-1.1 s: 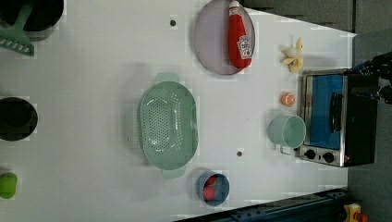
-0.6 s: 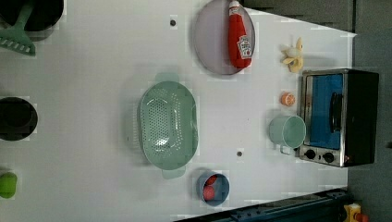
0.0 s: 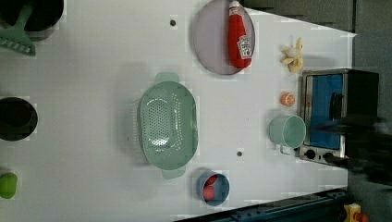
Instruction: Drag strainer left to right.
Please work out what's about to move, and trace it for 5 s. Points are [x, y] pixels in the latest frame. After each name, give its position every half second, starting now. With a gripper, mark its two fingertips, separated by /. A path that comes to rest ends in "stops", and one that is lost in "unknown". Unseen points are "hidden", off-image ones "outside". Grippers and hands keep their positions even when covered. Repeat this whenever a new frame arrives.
green strainer: [168, 125] [168, 125] [168, 125] [168, 125] [168, 125] [168, 125] [172, 125] [190, 122] [206, 117] [225, 112] [241, 112]
black gripper: [314, 128]/[325, 159] [191, 141]/[209, 174] [176, 124]/[188, 156] [164, 109]/[169, 139] [166, 106]/[171, 135] [169, 106]/[174, 135] [177, 104]/[180, 133] [198, 106]/[200, 134] [211, 101]/[213, 128] [230, 97]/[233, 123] [249, 96]/[251, 121]

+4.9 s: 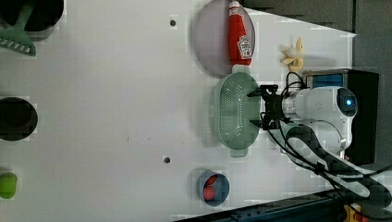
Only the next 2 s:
green strainer: [238, 111] [248, 114] [255, 114] [259, 113] [262, 113]
black gripper: [247, 96]/[249, 121] [254, 98]/[257, 123] [260, 100]/[265, 124] [265, 101]/[272, 126] [268, 102]/[277, 126]

